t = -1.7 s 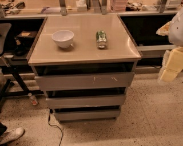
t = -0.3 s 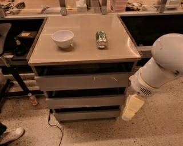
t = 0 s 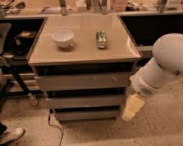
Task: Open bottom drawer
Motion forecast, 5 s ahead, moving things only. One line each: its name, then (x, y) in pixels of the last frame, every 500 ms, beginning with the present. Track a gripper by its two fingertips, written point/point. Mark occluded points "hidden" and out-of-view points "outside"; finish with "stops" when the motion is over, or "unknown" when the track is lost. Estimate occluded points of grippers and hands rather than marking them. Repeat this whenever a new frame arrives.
robot gripper with yellow fingers: (130, 78)/(126, 119) (126, 89)/(121, 127) (121, 99)/(117, 135) (120, 103)/(114, 136) (118, 107)/(112, 138) (116, 112)/(108, 138) (114, 114)/(106, 139) (113, 116)/(104, 139) (111, 115)/(103, 137) (109, 115)/(101, 135) (108, 115)/(100, 135)

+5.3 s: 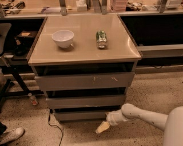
gray bottom drawer: (87, 113) (87, 113) (87, 113) (87, 113) (87, 113) (87, 113) (87, 113) (87, 114) (87, 116) stops
robot gripper with yellow fingers: (106, 113)/(97, 132) (103, 110)/(95, 128) (103, 108)/(94, 125) (104, 107)/(95, 124) (104, 107)/(95, 123) (103, 106)/(94, 122) (101, 107)/(93, 124) (101, 109)/(93, 126) (103, 112)/(95, 130) (104, 115)/(96, 133) (103, 113)/(95, 131)

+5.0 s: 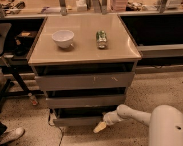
gray bottom drawer: (87, 117) (87, 117) (87, 117) (87, 118) (87, 119) (87, 120) (87, 121) (87, 121) (87, 121) (88, 123) (88, 126)
robot gripper with yellow fingers: (103, 113)/(95, 131) (102, 112)/(94, 130) (102, 112)/(94, 129) (103, 114)/(95, 131) (105, 118)/(98, 135) (107, 120)/(99, 138) (106, 120)/(99, 137) (103, 119)/(97, 135) (102, 119)/(96, 136) (104, 124)/(98, 140) (106, 129)/(99, 144)

